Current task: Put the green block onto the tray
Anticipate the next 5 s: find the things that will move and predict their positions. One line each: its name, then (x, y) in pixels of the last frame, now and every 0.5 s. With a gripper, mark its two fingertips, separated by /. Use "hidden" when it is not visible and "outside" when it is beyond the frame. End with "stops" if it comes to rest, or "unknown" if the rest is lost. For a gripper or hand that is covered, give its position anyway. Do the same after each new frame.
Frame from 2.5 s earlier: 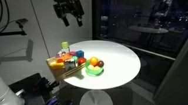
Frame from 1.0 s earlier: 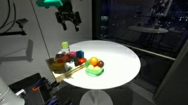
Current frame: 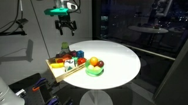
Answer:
gripper: (73, 36)/(62, 35) (69, 38)/(59, 37) (68, 38)/(58, 38) (68, 39)/(58, 38) (67, 39)/(57, 40) (66, 40)/(57, 41) (67, 42)/(58, 43) (67, 42)/(58, 43) (68, 42)/(59, 44) (68, 44)/(61, 45) (67, 45)/(63, 45)

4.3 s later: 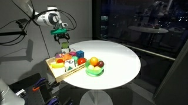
green block: (65, 45) (64, 45) (64, 44) (64, 44) (63, 43) (62, 45) (60, 49) (59, 54) (60, 63) (60, 71) (60, 71)
gripper: (68, 43)/(60, 44) (67, 45)/(62, 45) (67, 45)/(63, 45) (67, 43)/(62, 44) (66, 42)/(61, 43) (65, 44)/(60, 45) (64, 49)/(58, 49) (62, 53)/(56, 54) (63, 57)/(56, 58) (65, 56)/(54, 57) (64, 53)/(52, 53)

